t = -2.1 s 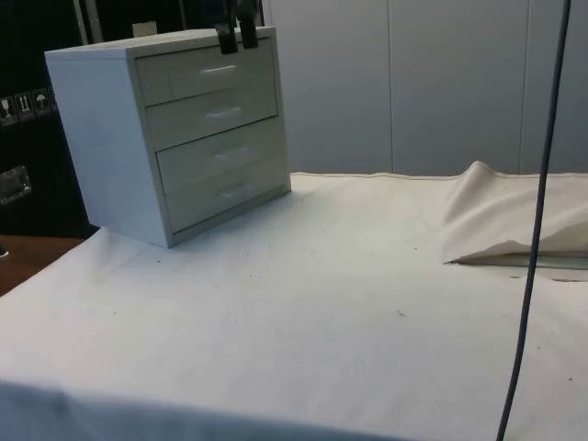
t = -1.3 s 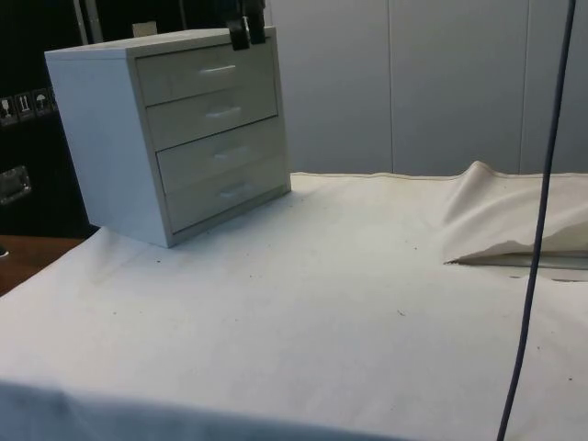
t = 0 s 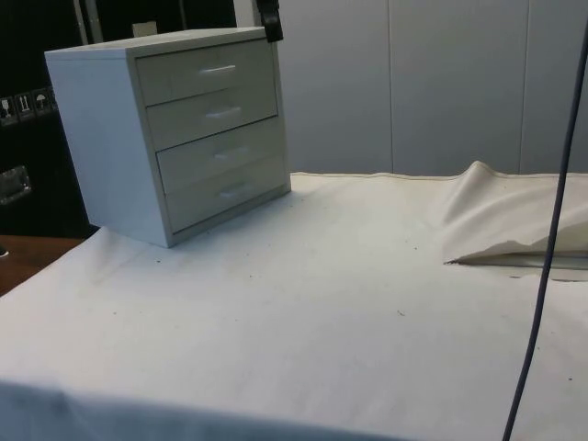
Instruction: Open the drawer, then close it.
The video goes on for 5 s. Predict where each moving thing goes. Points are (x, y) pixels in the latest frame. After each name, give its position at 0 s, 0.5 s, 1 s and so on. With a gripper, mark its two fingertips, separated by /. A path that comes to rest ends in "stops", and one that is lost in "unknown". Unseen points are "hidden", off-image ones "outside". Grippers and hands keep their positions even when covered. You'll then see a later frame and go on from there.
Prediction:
black robot gripper: (276, 40)/(271, 36) (272, 44)/(265, 36) (273, 46)/(261, 36) (277, 45)/(257, 36) (280, 44)/(254, 36) (284, 42)/(251, 36) (289, 43)/(252, 35) (292, 45)/(255, 35) (292, 48)/(257, 35) (290, 52)/(257, 35) (283, 55)/(251, 34)

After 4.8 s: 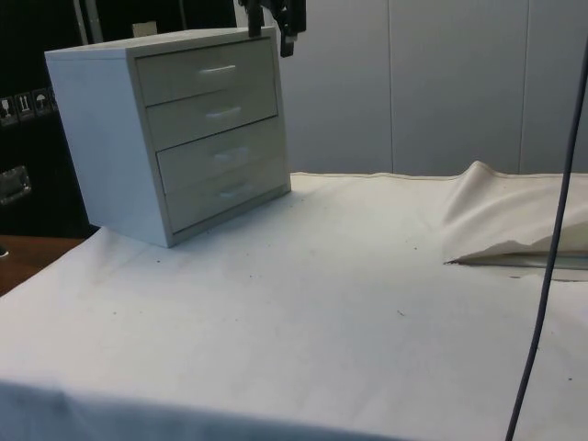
black robot gripper: (287, 55)/(254, 36) (277, 55)/(245, 32) (268, 55)/(238, 28) (266, 66)/(239, 36) (259, 77)/(231, 47) (252, 88)/(224, 57) (244, 99)/(216, 68) (245, 102)/(218, 68) (244, 102)/(219, 70) (243, 102)/(220, 73) (241, 101)/(221, 77)

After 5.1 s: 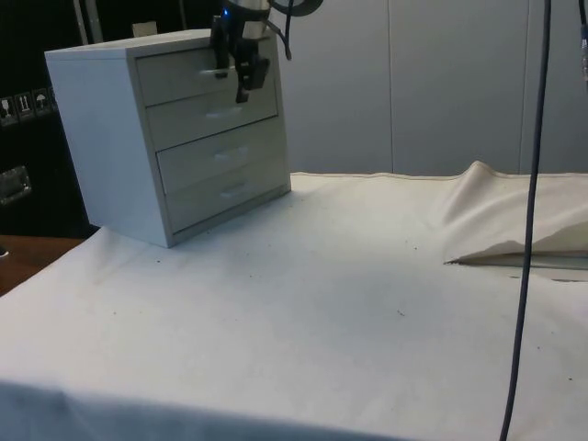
white drawer with handle: (206, 72) (207, 72) (208, 73) (209, 73) (212, 74) (214, 75) (215, 75) (217, 76) (220, 76) (223, 77) (226, 76)
black robot gripper: (241, 101)/(221, 77) (229, 87)/(224, 76) (227, 84)/(224, 76) (231, 84)/(228, 77) (237, 85)/(234, 78) (240, 86)/(237, 79) (242, 87)/(239, 80) (245, 87)/(243, 80) (253, 86)/(251, 79) (257, 89)/(254, 82) (266, 88)/(264, 80)

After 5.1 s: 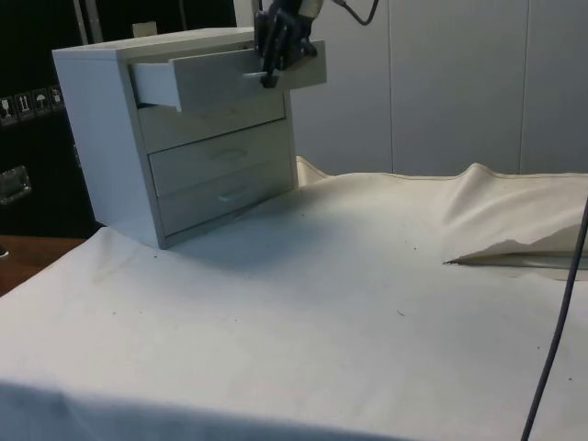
white drawer with handle: (227, 76) (229, 78) (231, 79) (233, 80) (235, 80) (237, 81) (237, 85) (235, 103) stops
black robot gripper: (268, 87)/(266, 80) (273, 89)/(270, 82) (277, 91)/(274, 84) (282, 92)/(278, 85) (287, 93)/(283, 86) (291, 94)/(287, 87) (294, 95)/(287, 86) (305, 100)/(279, 81) (312, 106)/(276, 82) (319, 112)/(274, 84) (323, 115)/(277, 88)

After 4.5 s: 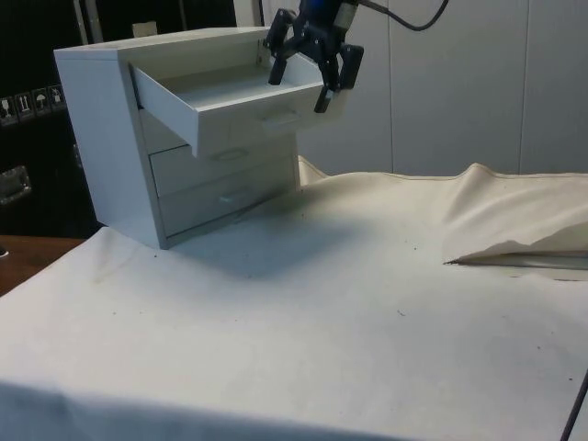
black robot gripper: (319, 112)/(274, 84) (323, 115)/(277, 88) (328, 117)/(280, 92) (329, 123)/(282, 97) (328, 131)/(284, 103) (321, 135)/(290, 112) (307, 131)/(298, 122) (299, 122)/(296, 118) (294, 115)/(292, 110) (292, 109)/(289, 105) (289, 91)/(287, 86)

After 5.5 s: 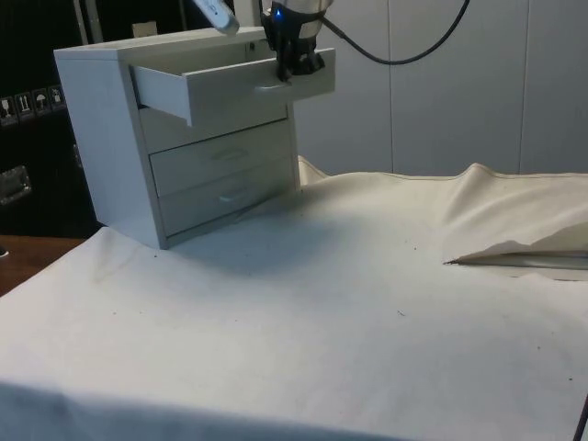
white drawer with handle: (231, 85) (228, 79) (224, 77) (219, 76) (214, 75) (209, 74) stops
black robot gripper: (284, 81)/(281, 76) (276, 73)/(274, 69) (265, 67)/(262, 64) (251, 63)/(248, 60) (241, 62)/(238, 58) (232, 62)/(230, 58) (237, 61)/(234, 58) (245, 61)/(242, 57) (252, 60)/(250, 56) (259, 61)/(253, 49) (263, 65)/(253, 41)

